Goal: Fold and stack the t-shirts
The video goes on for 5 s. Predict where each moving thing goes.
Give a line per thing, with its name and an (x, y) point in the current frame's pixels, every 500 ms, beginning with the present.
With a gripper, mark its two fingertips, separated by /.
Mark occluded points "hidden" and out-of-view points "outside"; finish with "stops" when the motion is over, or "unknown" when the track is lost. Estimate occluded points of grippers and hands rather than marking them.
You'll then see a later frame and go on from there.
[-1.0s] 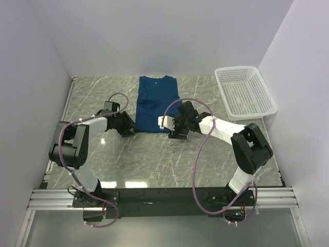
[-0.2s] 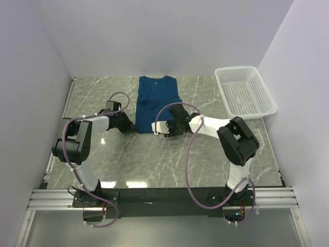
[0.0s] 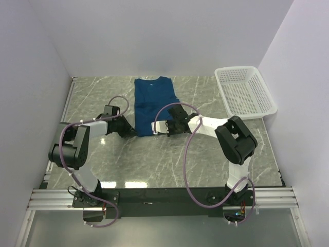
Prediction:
dark blue t-shirt: (156, 107) (163, 129) (167, 133) (165, 123) (166, 119) (167, 117) stops
robot's left gripper: (138, 133)/(138, 133) (144, 162)/(144, 162) (144, 145)/(144, 145) (146, 108)/(146, 108) (148, 105)/(149, 105) (149, 103)/(149, 103) (138, 94)/(143, 88) (151, 126)/(155, 124) (153, 128)/(154, 127) (141, 117)/(150, 111) (148, 121)/(154, 118)
robot's right gripper: (173, 129)/(173, 129) (188, 166)/(188, 166) (184, 137)/(184, 137) (181, 108)/(181, 108) (184, 103)/(184, 103) (184, 101)/(184, 101) (184, 99)/(192, 92) (181, 136)/(184, 131) (185, 134)/(187, 132) (190, 131)/(192, 129) (191, 130)/(193, 127)

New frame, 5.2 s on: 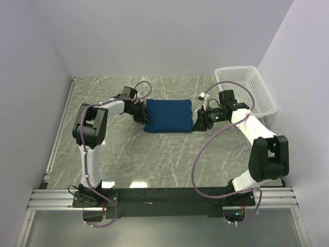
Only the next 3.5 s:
dark blue t-shirt: (169, 116) (124, 111) (99, 105) stops
robot's left gripper: (152, 123)/(152, 123) (106, 116)/(106, 116) (80, 118)/(84, 112) (89, 105)/(98, 99) (100, 120)/(116, 119) (97, 123)/(113, 121) stops
robot's right gripper: (192, 129)/(194, 127) (193, 131)/(195, 128) (193, 131)/(195, 128) (203, 130)/(210, 122) (240, 114)/(260, 118) (241, 123)/(260, 128) (245, 124)/(264, 130) (245, 124)/(264, 130)

